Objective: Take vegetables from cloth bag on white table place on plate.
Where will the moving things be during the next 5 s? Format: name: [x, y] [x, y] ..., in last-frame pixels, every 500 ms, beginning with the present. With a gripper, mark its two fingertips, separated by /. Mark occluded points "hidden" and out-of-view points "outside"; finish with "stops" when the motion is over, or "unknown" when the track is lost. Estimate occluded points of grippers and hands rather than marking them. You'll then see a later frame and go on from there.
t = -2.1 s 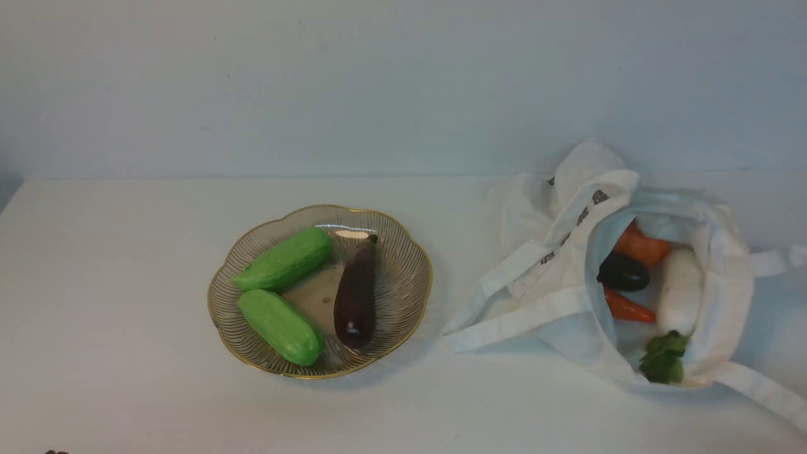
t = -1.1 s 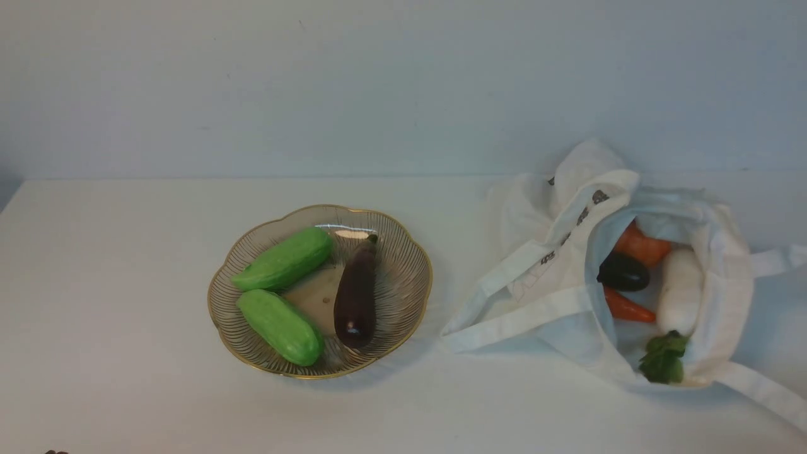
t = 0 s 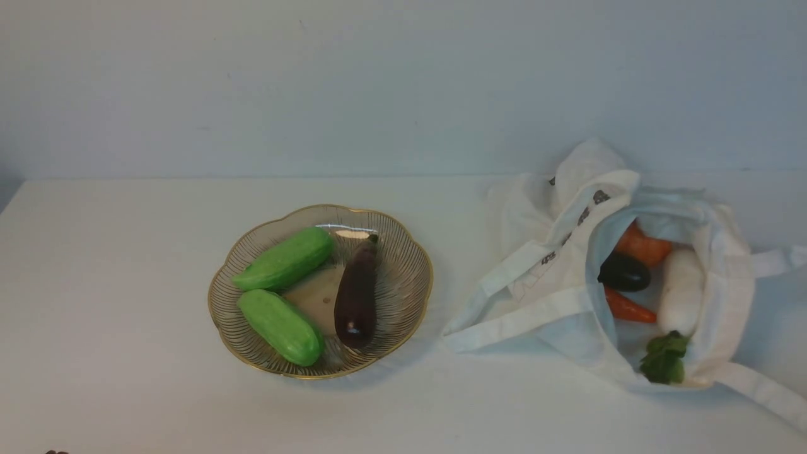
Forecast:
orange carrot with green leaves: [612, 300] [612, 300] [612, 300] [612, 300] [605, 294] [618, 292] [682, 293] [714, 245] [568, 160] [366, 221] [372, 256]
robot's right gripper: outside outside [737, 294]/[737, 294] [659, 305]/[669, 298] [612, 317]/[648, 293] [636, 335]/[650, 325] [724, 347]/[744, 338] [802, 370]/outside [598, 232]/[615, 225] [399, 271]/[417, 262] [382, 277]/[415, 265]

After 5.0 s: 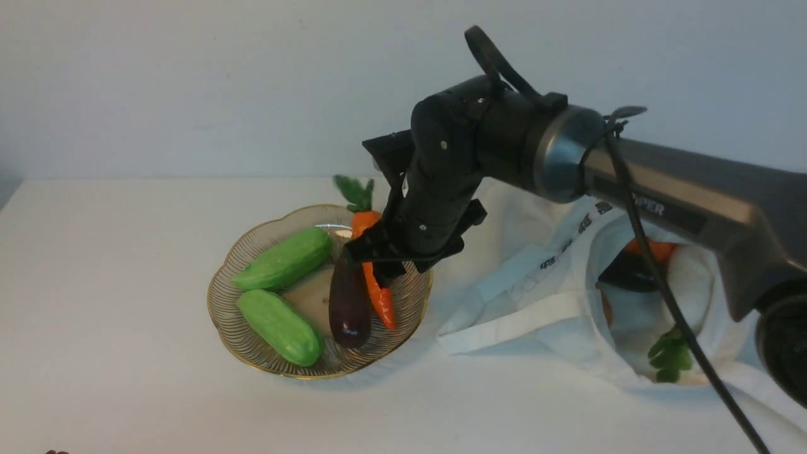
orange carrot with green leaves: [372, 256] [362, 272] stops
robot's right gripper: [382, 277]/[415, 265] [436, 182]/[460, 170] outside outside outside outside outside outside outside stops

